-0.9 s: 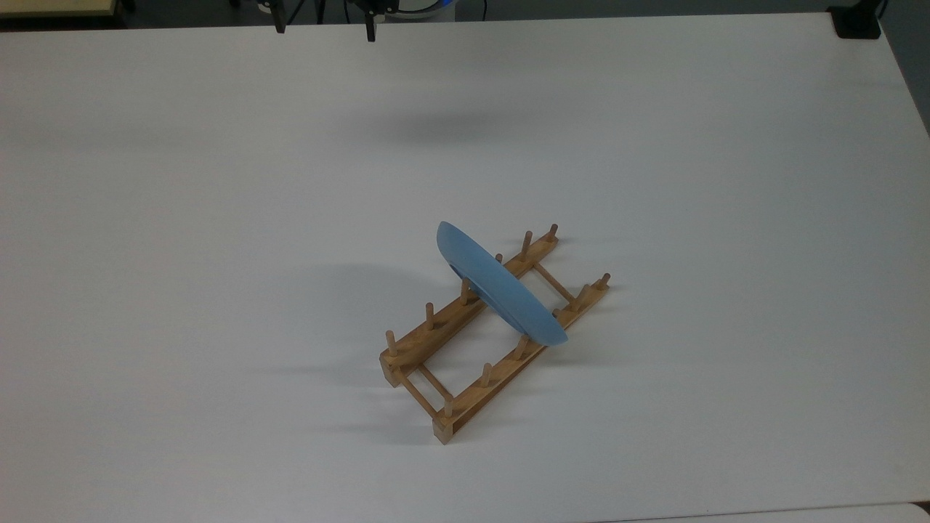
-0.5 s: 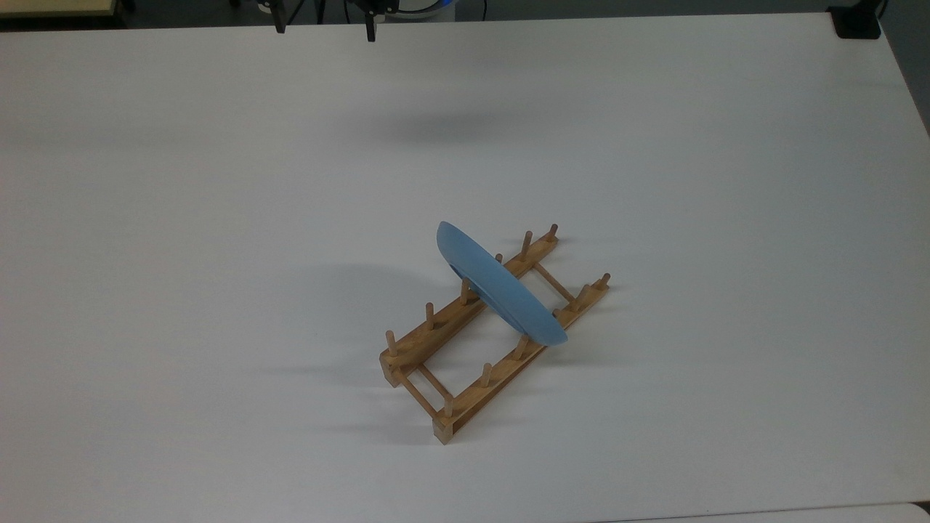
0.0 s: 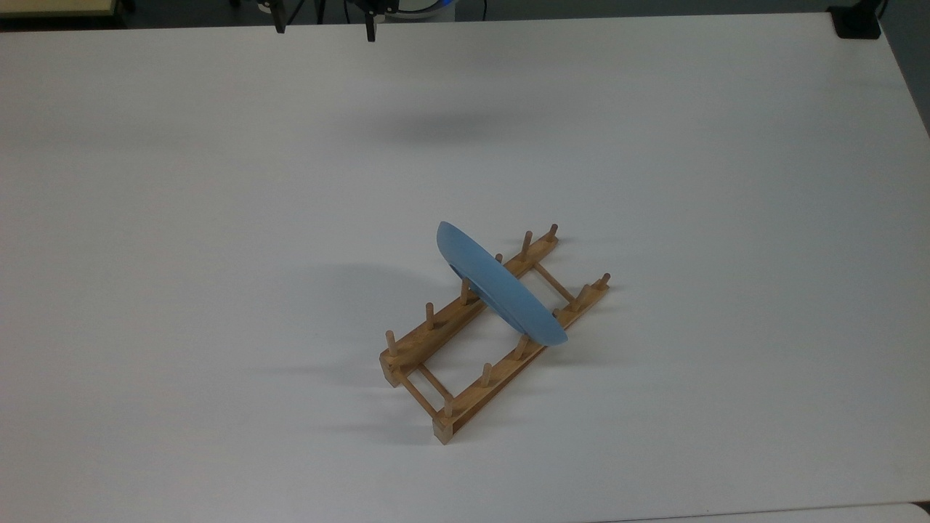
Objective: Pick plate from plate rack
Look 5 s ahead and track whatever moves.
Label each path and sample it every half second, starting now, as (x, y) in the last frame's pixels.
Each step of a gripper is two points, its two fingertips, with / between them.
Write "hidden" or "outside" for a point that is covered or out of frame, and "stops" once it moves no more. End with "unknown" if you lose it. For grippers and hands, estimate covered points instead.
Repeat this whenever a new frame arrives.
blue plate: (500, 285) (500, 285) (500, 285) (500, 285) (500, 285) (500, 285) (501, 286) (510, 286) (500, 278) (435, 235) (384, 179)
wooden plate rack: (494, 331) (494, 331) (494, 331) (494, 331) (494, 331) (494, 331) (494, 331) (508, 338) (516, 340) stops
gripper: (287, 31)/(369, 39) (287, 31)/(369, 39) (291, 36)/(372, 43) (337, 100)/(420, 102) (401, 173)/(478, 172) (443, 230)/(483, 230) (444, 245)/(474, 246) (449, 247)/(457, 247) (424, 239)/(431, 239) (352, 188)/(359, 189) (284, 147)/(290, 147)

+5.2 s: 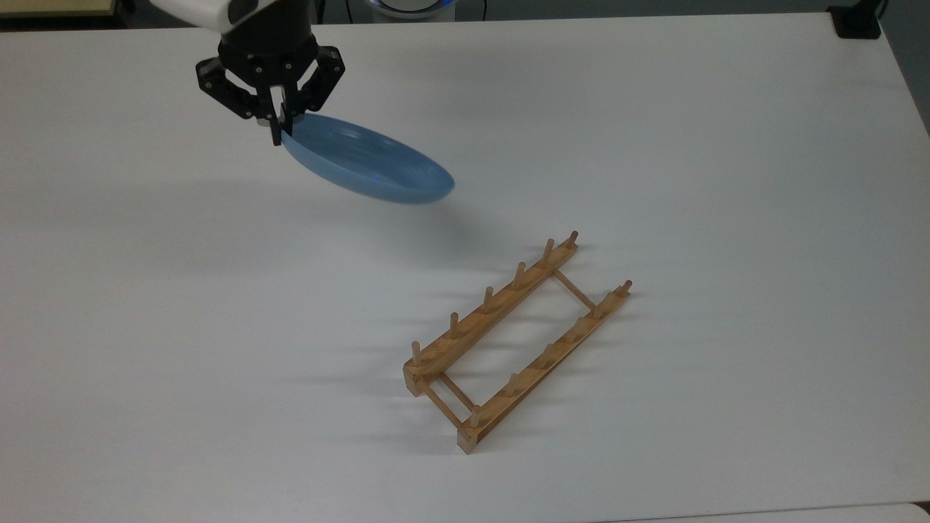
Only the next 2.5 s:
blue plate: (368, 158) (383, 147) (397, 144) stops
gripper: (279, 141)/(285, 140) (307, 155)/(312, 153) (337, 171)/(341, 168) (342, 182)/(350, 175) (301, 192)/(353, 159) (278, 134)/(350, 116)

